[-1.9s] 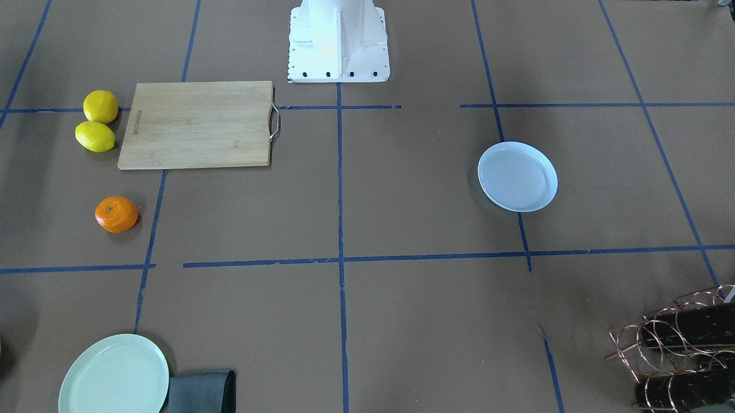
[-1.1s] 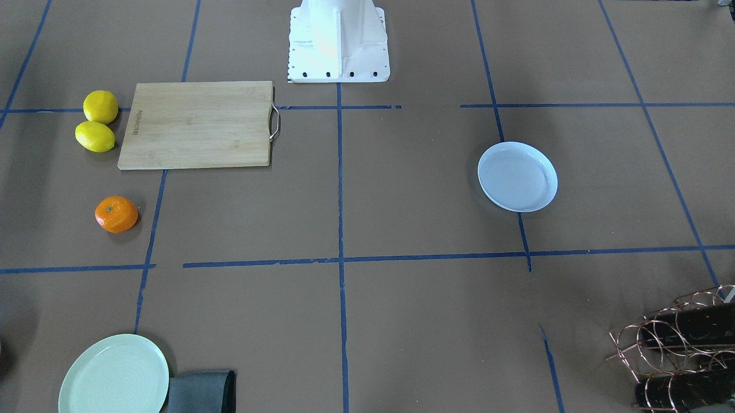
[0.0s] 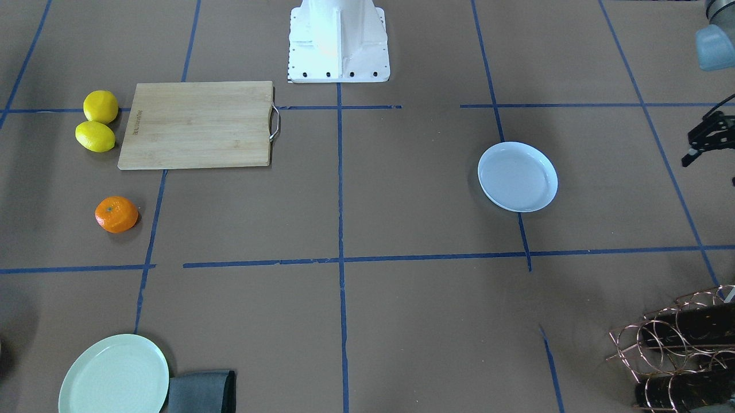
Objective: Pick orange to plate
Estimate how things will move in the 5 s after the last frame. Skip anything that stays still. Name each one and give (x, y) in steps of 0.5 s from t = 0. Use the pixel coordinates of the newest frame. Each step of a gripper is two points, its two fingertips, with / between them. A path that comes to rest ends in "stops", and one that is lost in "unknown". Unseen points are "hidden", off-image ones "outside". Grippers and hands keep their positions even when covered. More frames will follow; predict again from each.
light blue plate: (518, 177) (518, 177) (518, 177) (515, 176) (501, 174) (486, 172) (446, 188) (398, 210) (380, 214) (363, 218) (345, 222)
robot's left gripper: (734, 183)/(687, 165) (636, 173)/(601, 163) (571, 170)/(542, 168) (558, 174)/(540, 174) (550, 177)/(543, 176) (531, 172)/(530, 172) (474, 194)/(473, 194) (405, 217)/(404, 217) (390, 217)/(381, 216) (432, 205)/(395, 199) (592, 202)/(545, 185)

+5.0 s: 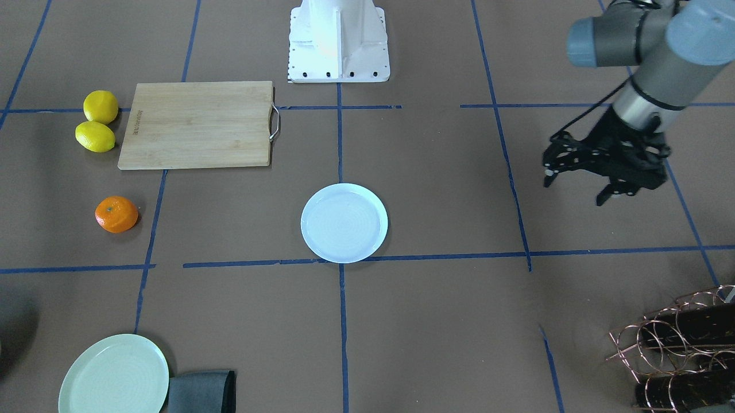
orange: (116, 215) (116, 215) (116, 215) (116, 215) (116, 215) (117, 215) (119, 215) (120, 215) (192, 217) (285, 220) (331, 220)
robot's left gripper: (595, 202)/(549, 185) outside/(729, 159) outside stops
robot's right gripper: outside (15, 168)/outside (84, 183)/(25, 200) (134, 214)/(82, 227) (123, 221)/(75, 234) (135, 215)/(90, 227) (133, 213)/(88, 225) (139, 215)/(103, 225) (214, 217)/(179, 225) (335, 226)/(300, 228) (357, 221)/(324, 222)

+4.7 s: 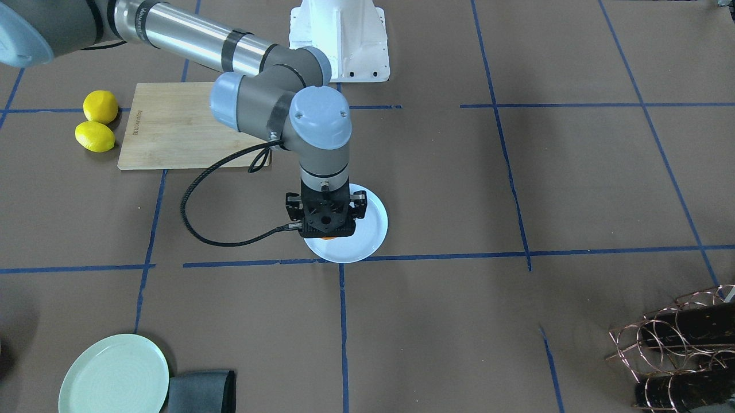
orange: (327, 221) (334, 218) (340, 215) stops
robot's right gripper: (355, 224)/(321, 225) (356, 221)/(324, 221) (362, 218)/(322, 219) (357, 229)/(313, 231) (248, 223)/(197, 235) (56, 200)/outside outside outside outside stops

